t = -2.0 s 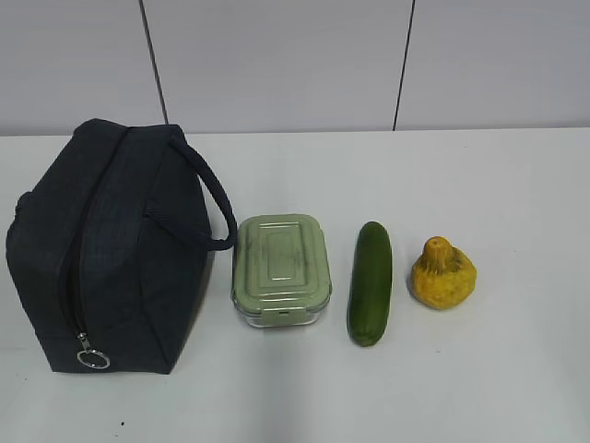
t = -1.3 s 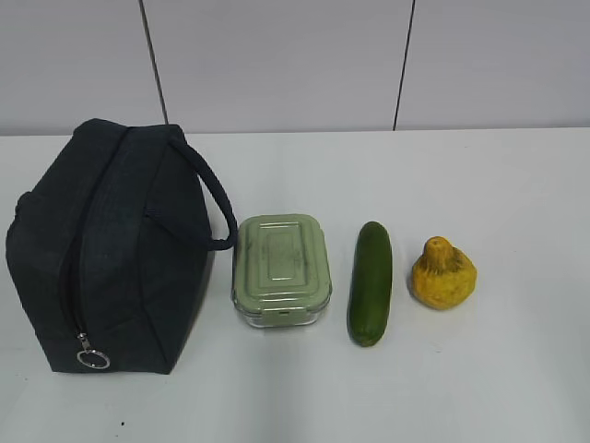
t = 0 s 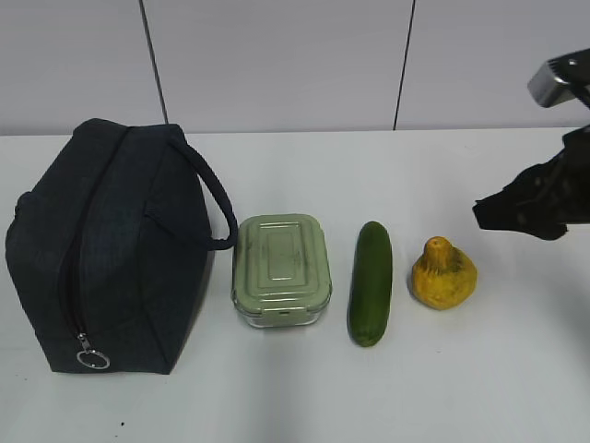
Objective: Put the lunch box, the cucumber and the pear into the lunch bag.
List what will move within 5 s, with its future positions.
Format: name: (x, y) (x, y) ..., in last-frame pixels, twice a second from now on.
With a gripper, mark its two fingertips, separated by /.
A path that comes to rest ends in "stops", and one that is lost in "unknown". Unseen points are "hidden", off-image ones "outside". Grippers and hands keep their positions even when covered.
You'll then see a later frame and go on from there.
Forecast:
robot's right gripper: (483, 216)/(510, 200) (449, 189)/(474, 179) (448, 212)/(481, 201) (426, 249)/(456, 236) (416, 258)/(446, 245) (421, 256)/(445, 244) (417, 258)/(449, 243) (422, 255)/(445, 244) (421, 256)/(448, 243) (419, 243)/(450, 230) (427, 254)/(457, 241)

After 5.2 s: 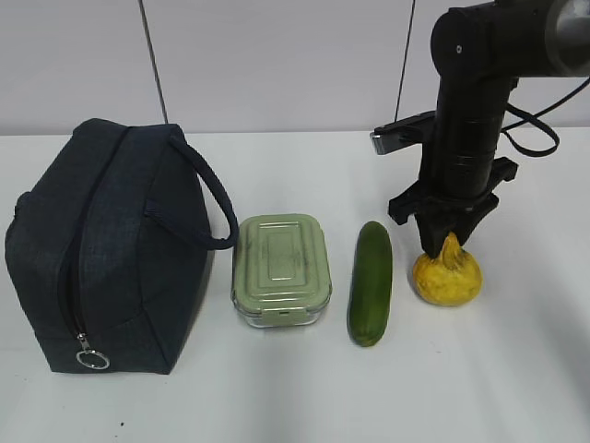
dark navy lunch bag: (112, 247) (112, 247) (112, 247) (112, 248) (111, 249) (114, 246) (121, 238) (128, 235) (127, 236) (122, 238) (122, 242)
yellow pear: (446, 272) (446, 272) (448, 251) (380, 207) (311, 163) (186, 116) (100, 114) hidden hidden hidden hidden
robot's left gripper: outside outside outside outside (8, 241)/(39, 229) (44, 234)/(44, 234) (56, 211)/(56, 211) (67, 212)/(67, 211) (67, 217)/(67, 217) (66, 219)/(66, 219) (69, 225)/(69, 225)
robot's right gripper: (431, 253)/(453, 243) (434, 251)/(451, 244) (437, 229)/(454, 222) (405, 184)/(423, 179) (335, 132)/(352, 132) (210, 87)/(226, 95) (99, 31)/(121, 42) (145, 145)/(164, 147) (144, 123)/(179, 125) (273, 117)/(311, 113) (342, 183)/(381, 173)

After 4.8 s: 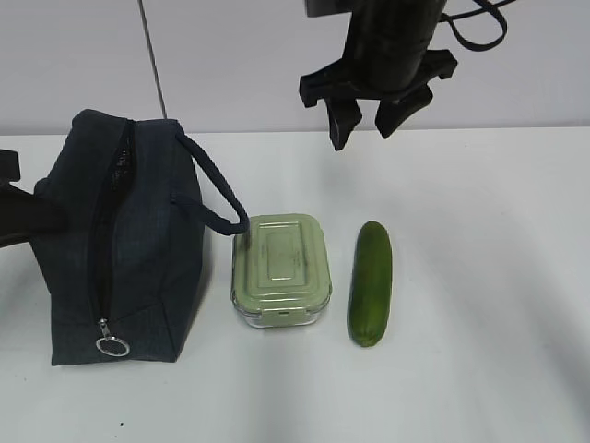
green cucumber: (371, 283) (371, 283) (372, 284) (377, 285) (313, 204) (207, 85) (80, 141) (147, 210) (147, 235) hidden hidden
robot's left gripper: (66, 219)/(66, 219) (72, 230)/(72, 230) stops
robot's right gripper: (335, 142)/(375, 133) (343, 222)/(381, 213) (356, 243)/(393, 238) (352, 270)/(382, 267) (338, 186)/(366, 183) (179, 42)/(211, 59) (38, 106)/(73, 122) (136, 181)/(168, 182) (115, 162)/(170, 166) (195, 48)/(242, 37) outside

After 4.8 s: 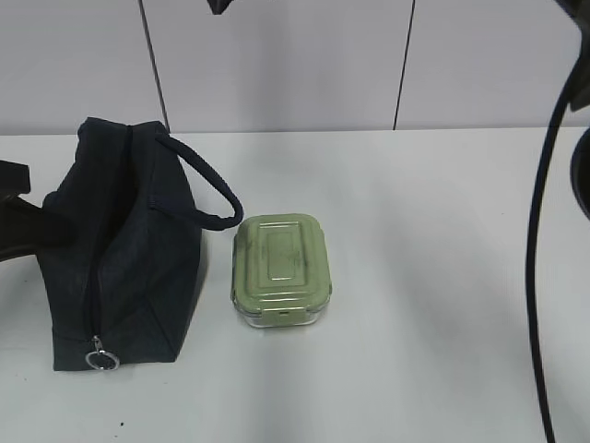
green-lidded lunch box: (281, 270) (281, 270) (281, 270) (281, 270) (281, 270) (281, 270) (281, 270) (281, 270) (281, 271) (282, 256) (289, 199)
robot's right gripper: (225, 6)/outside (353, 38)/(395, 38) (370, 112)/(405, 126) (351, 203)/(375, 223) (357, 239)/(374, 255) (353, 229)/(369, 245) (320, 242)/(349, 256) (300, 244)/(328, 264) (297, 260)/(321, 280) (299, 261)/(314, 275) (300, 214)/(314, 227)

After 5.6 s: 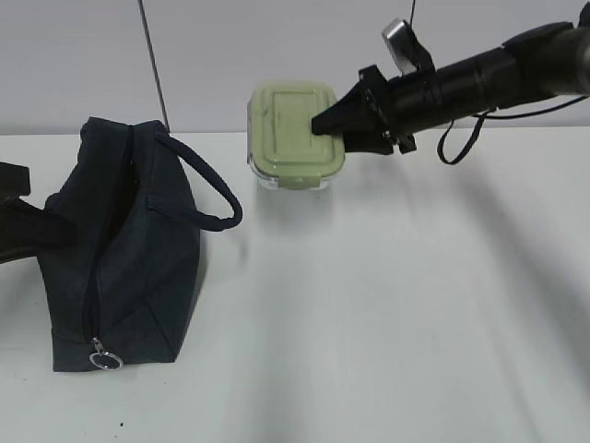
dark navy lunch bag: (122, 246) (124, 249) (127, 253) (138, 244) (137, 241) (135, 242) (129, 244) (129, 244) (133, 240) (192, 211) (277, 212)
green-lidded lunch box: (296, 136) (219, 145) (141, 155) (177, 191) (168, 209) (150, 216) (146, 220) (146, 220) (148, 218) (197, 200) (274, 202)
yellow pear: hidden hidden (118, 286) (125, 287) (124, 288) (120, 289) hidden hidden hidden hidden (297, 275)
robot's left gripper: (73, 236)/(73, 236) (73, 236)/(73, 236) (73, 236)/(73, 236) (73, 236)/(73, 236) (74, 236)/(74, 236) (74, 236)/(74, 236) (74, 236)/(74, 236) (73, 236)/(73, 236) (74, 236)/(74, 236) (115, 206)/(115, 206) (225, 190)/(225, 190)
robot's right gripper: (315, 127)/(328, 142) (228, 30)/(243, 52) (121, 104)/(145, 118) (203, 182)/(228, 183) (192, 190)/(220, 191) (138, 194)/(183, 198) (181, 125)/(226, 124) (180, 150)/(225, 149) (205, 183)/(206, 183) (247, 126)/(247, 126) (350, 129)/(351, 129)

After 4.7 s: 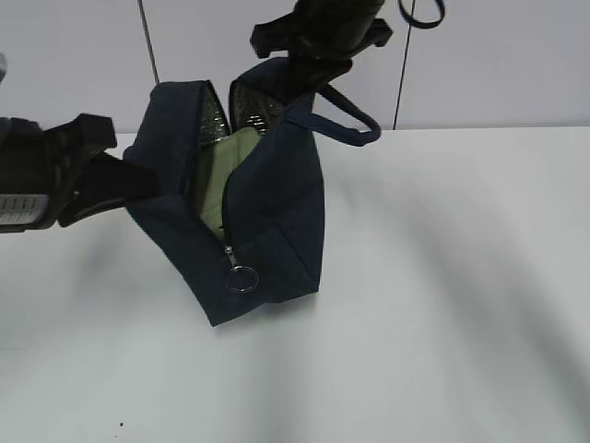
dark navy lunch bag: (234, 192) (307, 226) stops
green-lidded lunch box: (230, 187) (305, 212) stops
robot's left gripper: (158, 184)/(158, 184) (249, 209)/(249, 209) (252, 207)/(252, 207) (253, 207)/(253, 207) (255, 205)/(255, 205) (255, 205)/(255, 205) (254, 205)/(254, 205) (251, 204)/(251, 204) (253, 213)/(254, 213) (255, 223)/(273, 215) (259, 230)/(264, 228)
robot's right gripper: (298, 98)/(298, 98) (356, 140)/(356, 139) (326, 149)/(361, 135) (338, 71)/(377, 58) (441, 55)/(485, 40) (485, 275)/(532, 256) (437, 284)/(457, 280) (365, 324)/(378, 322) (350, 330)/(360, 325) (355, 338)/(365, 332) (358, 341)/(368, 325)

